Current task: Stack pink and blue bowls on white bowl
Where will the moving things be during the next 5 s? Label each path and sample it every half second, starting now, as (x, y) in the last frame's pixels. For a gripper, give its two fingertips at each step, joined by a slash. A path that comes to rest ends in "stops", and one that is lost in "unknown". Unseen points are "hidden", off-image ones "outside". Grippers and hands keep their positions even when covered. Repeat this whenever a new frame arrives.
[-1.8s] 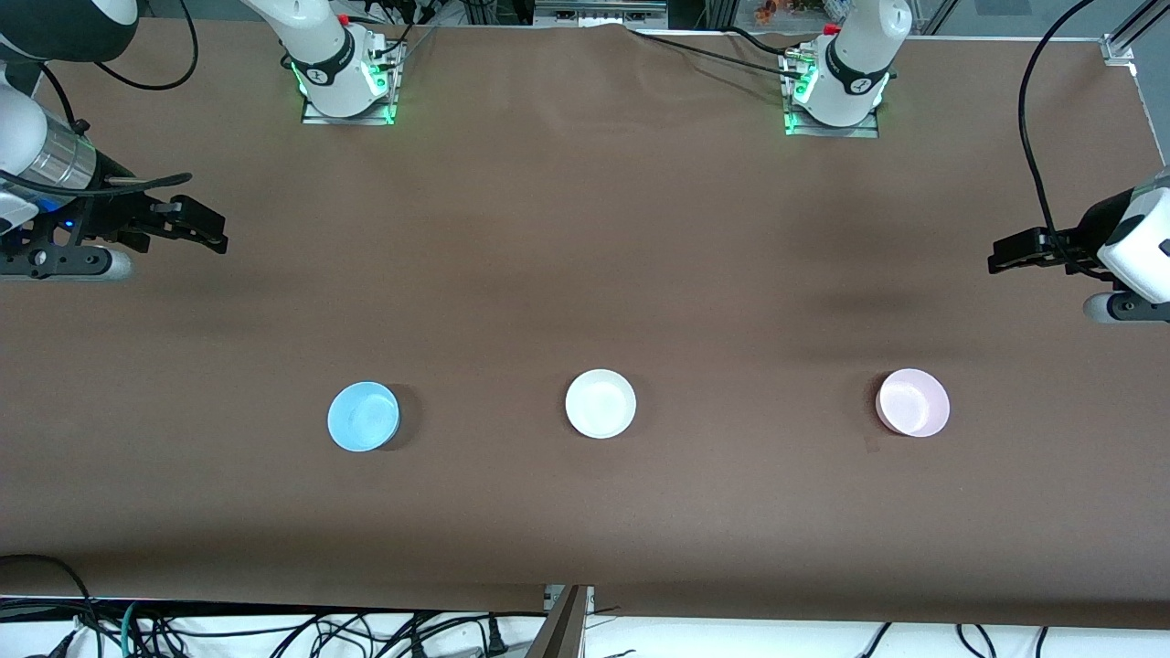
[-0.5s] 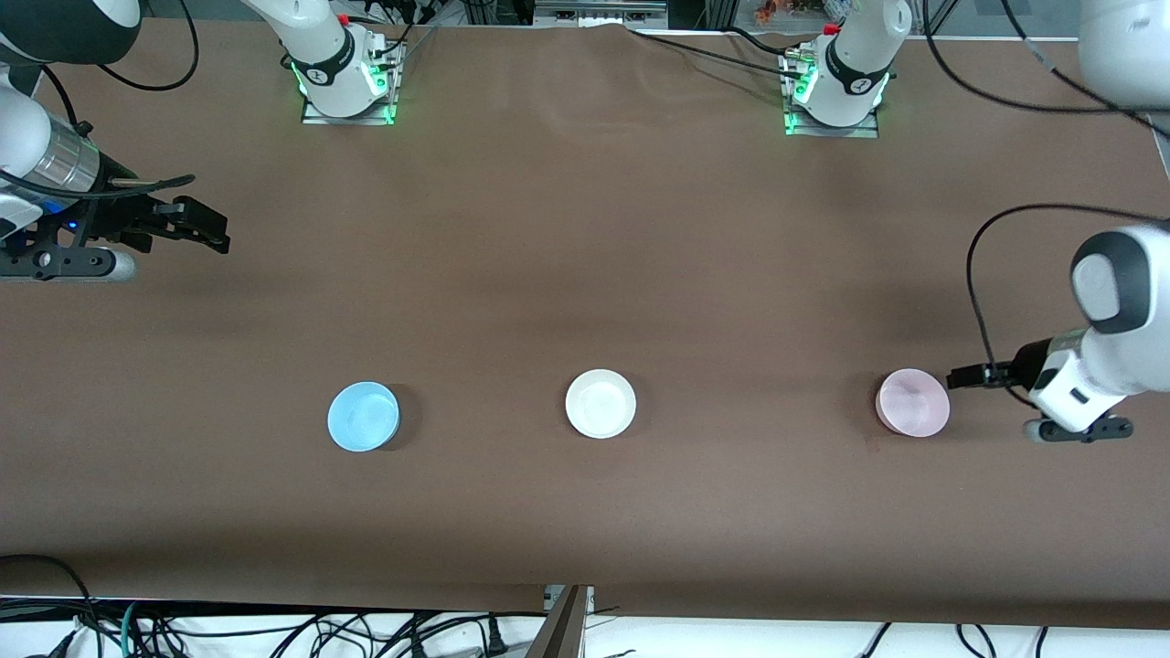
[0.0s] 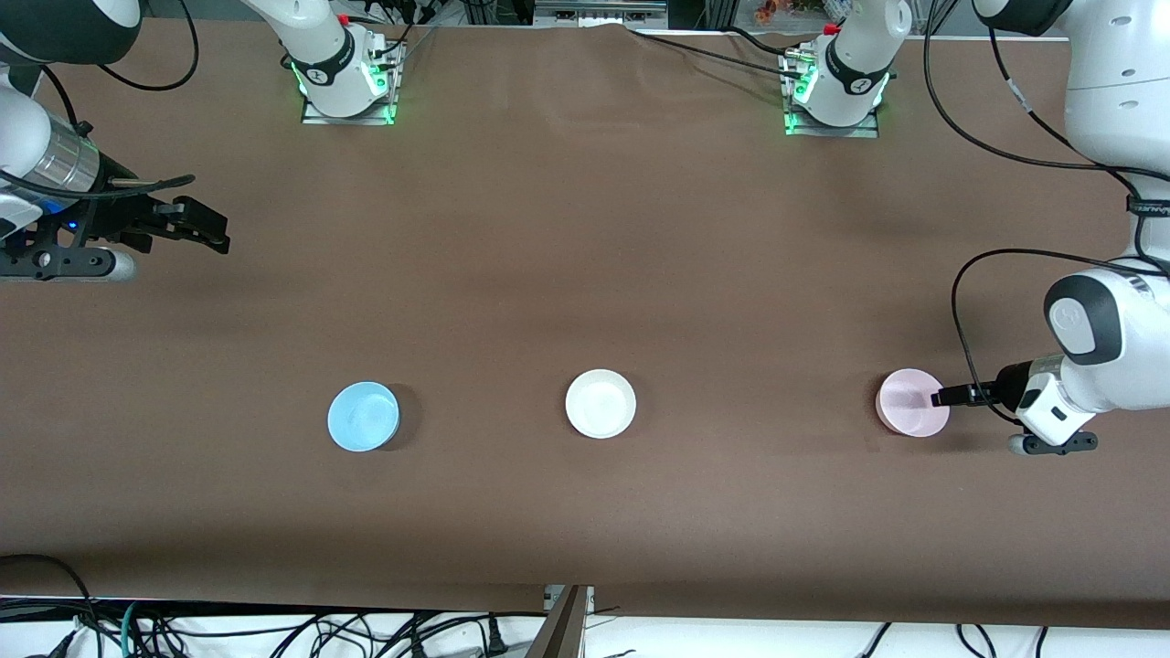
pink bowl: (912, 402) (912, 402) (903, 403) (826, 410) (700, 403) (611, 387) (601, 385) (601, 389) (601, 393) (602, 398) (605, 403)
robot's left gripper: (934, 401)/(978, 398) (924, 403)/(953, 401) (937, 401)/(939, 401) (875, 413)/(876, 413) (722, 396)/(723, 396) (633, 383)/(634, 383) (631, 383)/(632, 383) (631, 384)/(632, 384) (632, 390)/(633, 390) stops
robot's right gripper: (152, 247)/(223, 248) (152, 247)/(223, 248) (151, 249)/(222, 250) (159, 269)/(228, 270) (179, 299)/(245, 300) (189, 324)/(254, 319) (220, 362)/(280, 358) (263, 395)/(317, 389) (298, 423)/(347, 417) (325, 428)/(344, 425) (337, 424)/(338, 424)

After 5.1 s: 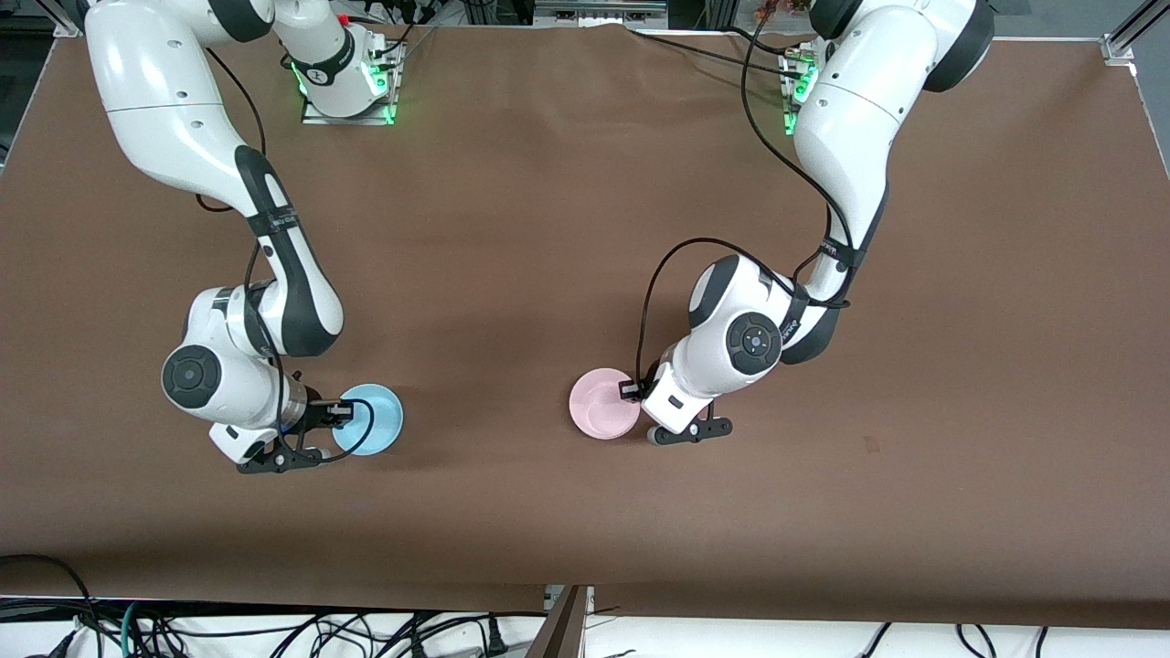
blue bowl: (367, 419) (365, 407) (470, 400) (589, 379) (614, 383) (610, 395) (607, 403) stops
robot's left gripper: (630, 397)/(640, 395) (669, 407)/(697, 401) (890, 362)/(948, 354) (973, 273)/(1041, 267) (963, 251)/(1032, 246) stops
robot's right gripper: (337, 423)/(338, 423) (331, 411)/(333, 411) (434, 394)/(435, 394) (575, 366)/(576, 367) (579, 374)/(580, 375) (576, 386)/(577, 386) (580, 390)/(581, 390) (579, 390)/(580, 390) (576, 387)/(585, 391) (547, 383)/(582, 400) (466, 380)/(518, 401)

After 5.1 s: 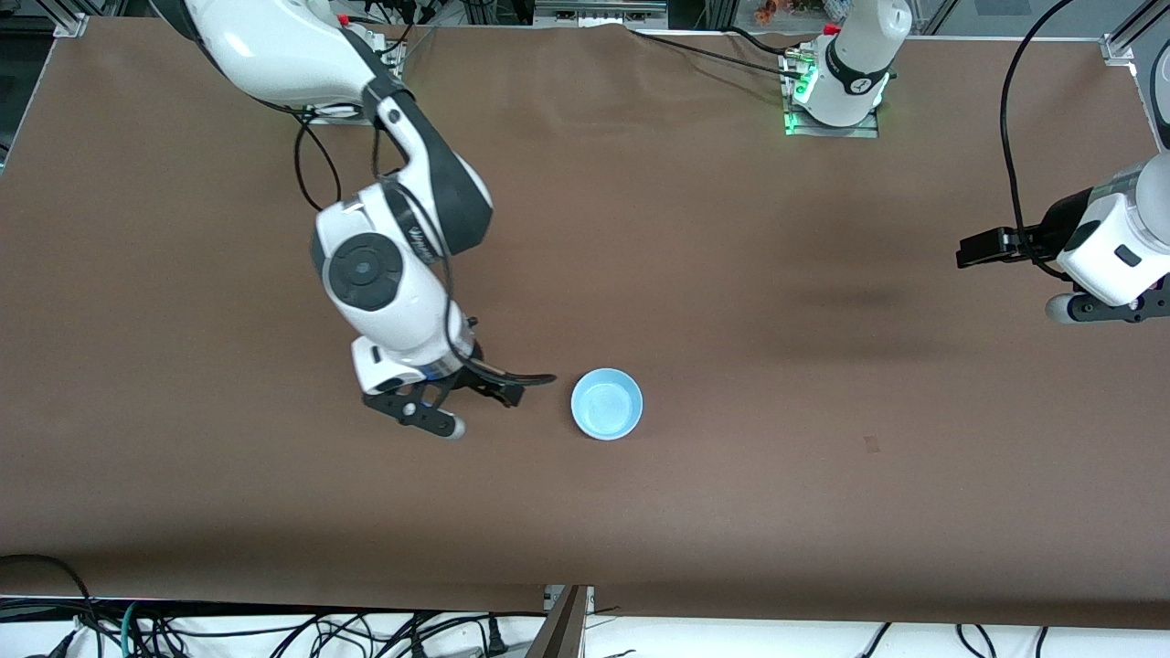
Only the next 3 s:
robot's right gripper: (455, 380)/(507, 400) (371, 351)/(430, 366) (250, 302)/(319, 309) (167, 242)/(239, 241) (151, 248)/(222, 244) stops

